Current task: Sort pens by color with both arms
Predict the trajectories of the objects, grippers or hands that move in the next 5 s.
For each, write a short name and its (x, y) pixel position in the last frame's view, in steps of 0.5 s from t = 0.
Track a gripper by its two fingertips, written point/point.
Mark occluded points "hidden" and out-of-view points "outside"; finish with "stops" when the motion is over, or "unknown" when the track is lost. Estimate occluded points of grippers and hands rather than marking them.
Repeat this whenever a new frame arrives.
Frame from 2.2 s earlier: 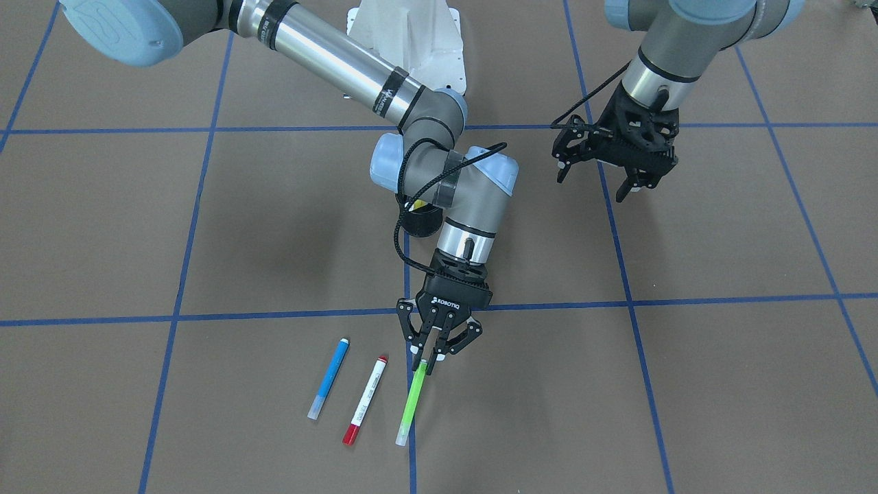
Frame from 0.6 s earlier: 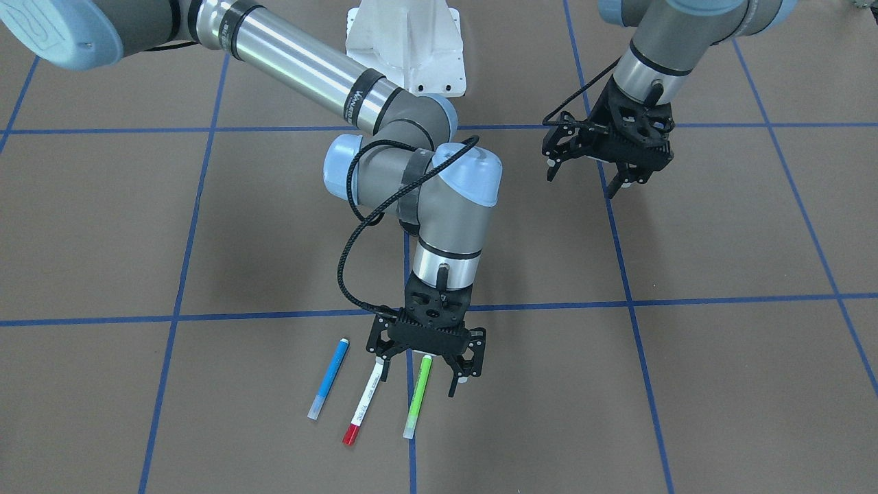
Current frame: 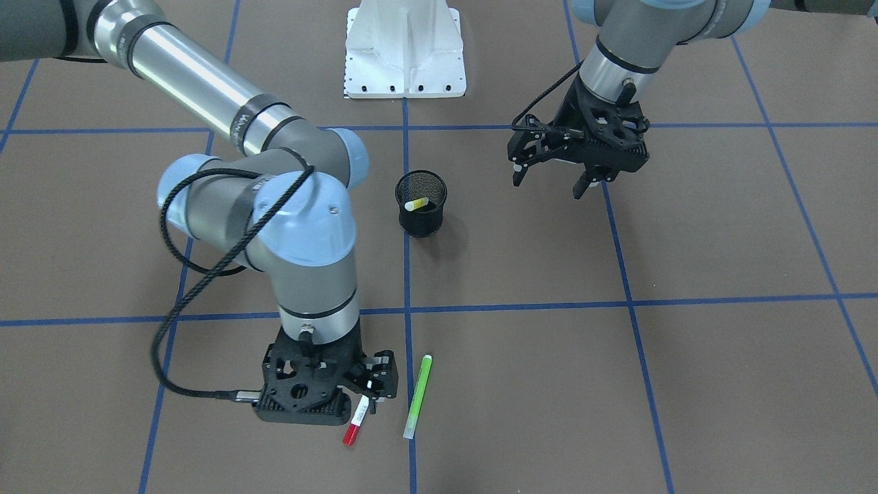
robot's left gripper: (575, 195)/(519, 183) (527, 191)/(472, 185) (479, 184)/(424, 177) (447, 194)/(407, 183) (428, 213)/(397, 200) (422, 210)/(396, 200) (420, 210)/(397, 200) (418, 210)/(398, 202) (416, 210)/(402, 204) (410, 207)/(401, 203) (406, 191)/(397, 187)
robot's right gripper: (373, 406)/(306, 402) (263, 395)/(190, 403) (166, 378)/(92, 396) (145, 372)/(71, 391) stops

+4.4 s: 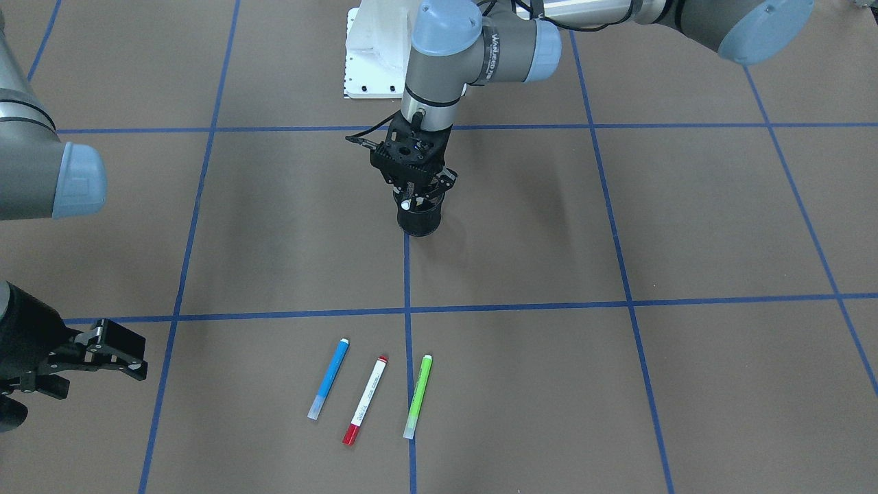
yellow pen: (413, 203) (413, 198) (413, 192) (413, 187) (408, 231) (419, 288) (442, 350) (466, 410) (489, 469) (468, 449) (465, 437)
robot's left gripper: (411, 208)/(402, 204) (406, 195)/(396, 191) (414, 179)/(405, 175) (419, 186)/(408, 181) (420, 219)/(408, 213) (440, 294)/(428, 288) (478, 379)/(466, 374) (506, 453)/(493, 452) (503, 465)/(491, 464) (477, 444)/(465, 443) (477, 440)/(466, 438)

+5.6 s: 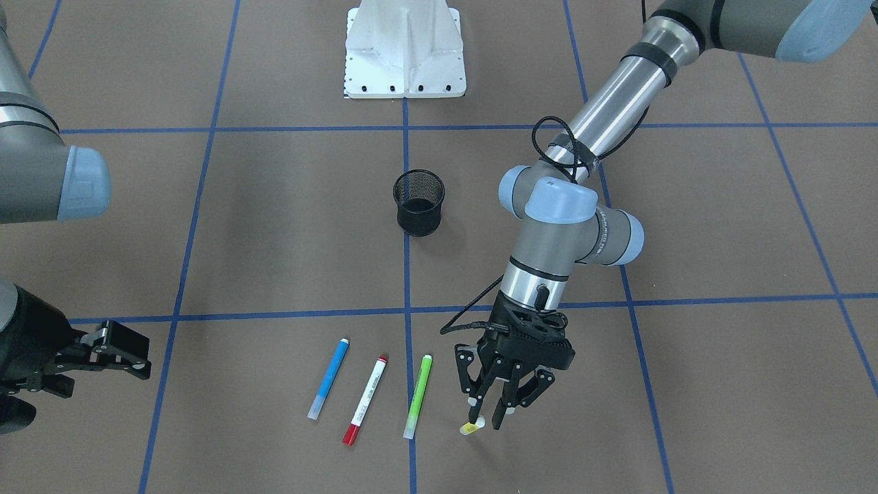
yellow pen: (472, 427) (502, 411) (507, 408) stops
robot's left gripper: (490, 426)/(475, 422) (522, 400)/(478, 386) (533, 386)/(475, 367) (563, 346)/(503, 334) (663, 314)/(601, 302) (791, 287)/(727, 272) outside/(855, 237) outside outside outside outside
robot's right gripper: (146, 372)/(75, 389) (147, 372)/(75, 389) (146, 371)/(74, 389) (129, 375)/(56, 393) (78, 380)/(0, 399) outside outside outside outside outside outside

